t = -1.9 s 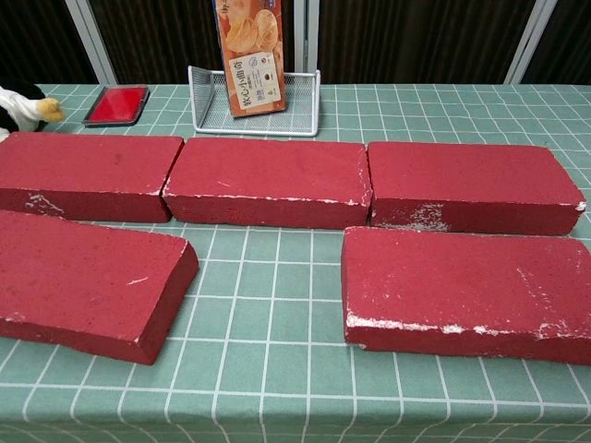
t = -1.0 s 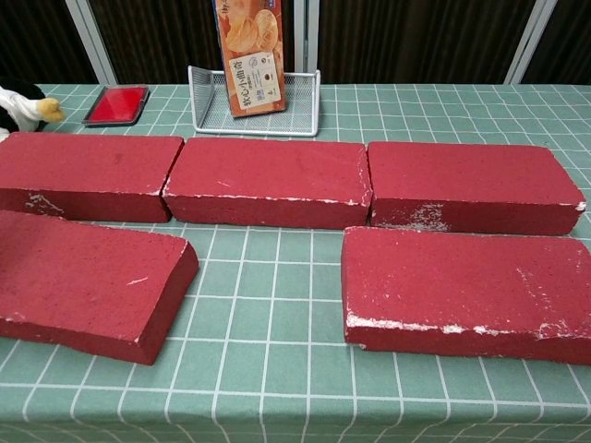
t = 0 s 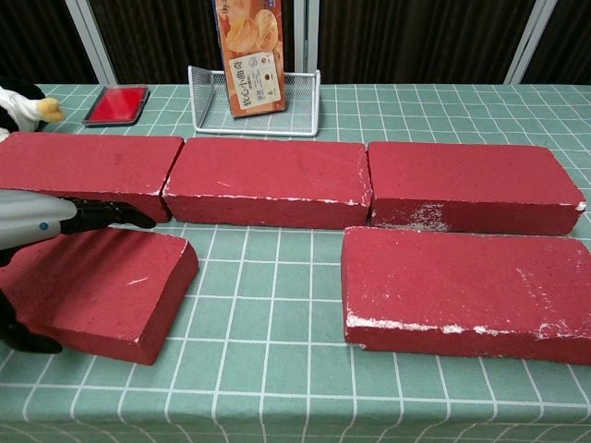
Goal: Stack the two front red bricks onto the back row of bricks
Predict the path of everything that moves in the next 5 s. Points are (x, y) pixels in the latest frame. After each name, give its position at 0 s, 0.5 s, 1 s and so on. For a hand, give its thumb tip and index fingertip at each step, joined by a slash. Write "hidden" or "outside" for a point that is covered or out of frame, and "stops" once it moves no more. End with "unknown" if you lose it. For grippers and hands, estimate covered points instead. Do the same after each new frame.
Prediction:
red brick: (63, 282) (64, 282) (65, 274) (83, 188) (115, 146) (139, 143) (150, 145) (150, 148) stops
left robot hand: (60, 348)/(154, 224) (74, 342)/(164, 224) (74, 335)/(167, 213) (113, 233)/(180, 128) (160, 179)/(208, 91) (187, 172)/(230, 92) (195, 174)/(239, 95) (194, 175)/(236, 99) (192, 180)/(236, 104) stops

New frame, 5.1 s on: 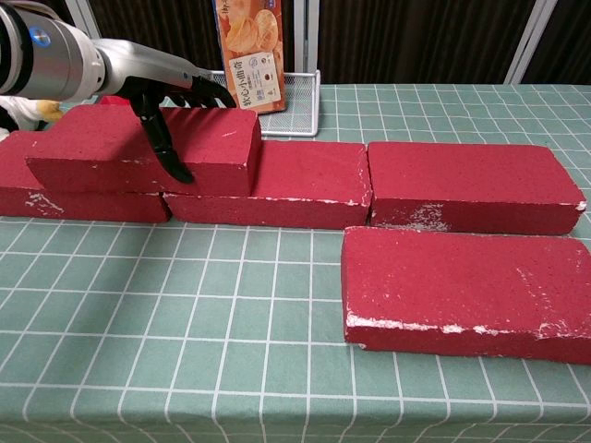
left robot hand: (191, 180)/(235, 107) (189, 179)/(236, 106) (191, 180)/(237, 107) (192, 178)/(237, 105) (193, 180)/(237, 107) (193, 176)/(237, 104) (179, 157)/(227, 80) (77, 106)/(120, 5) outside outside outside
right robot hand: outside outside outside outside outside outside outside outside outside (589, 337)/(506, 206) (550, 352)/(454, 224)

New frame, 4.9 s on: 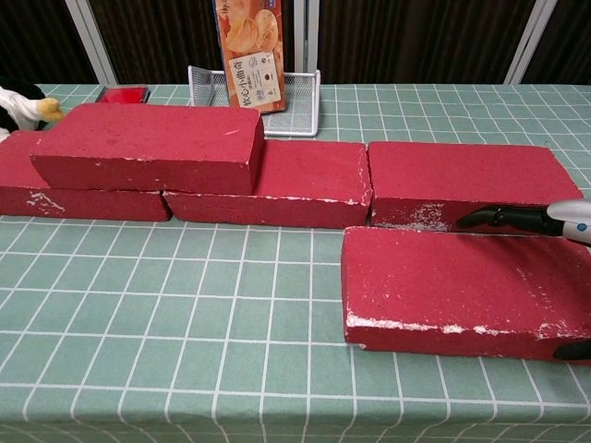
red brick with chipped white edge: (479, 293) (477, 292) (476, 259) (450, 116) (407, 130) (385, 139) (373, 148) (369, 151) (365, 151) stops
right robot hand: (555, 353)/(458, 223) (528, 348)/(439, 225) (528, 317)/(443, 183) (496, 164)/(427, 44) (446, 164)/(380, 69) (423, 169)/(357, 83) (412, 176)/(349, 95) (406, 180)/(345, 98) (402, 181)/(342, 100) stops

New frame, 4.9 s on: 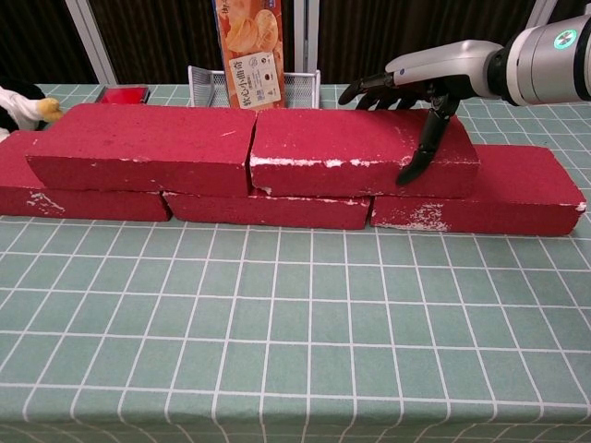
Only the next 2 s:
right robot hand: (398, 183)/(340, 102) (398, 186)/(340, 105) (400, 178)/(340, 94) (437, 159)/(385, 70) (580, 104)/(563, 5)

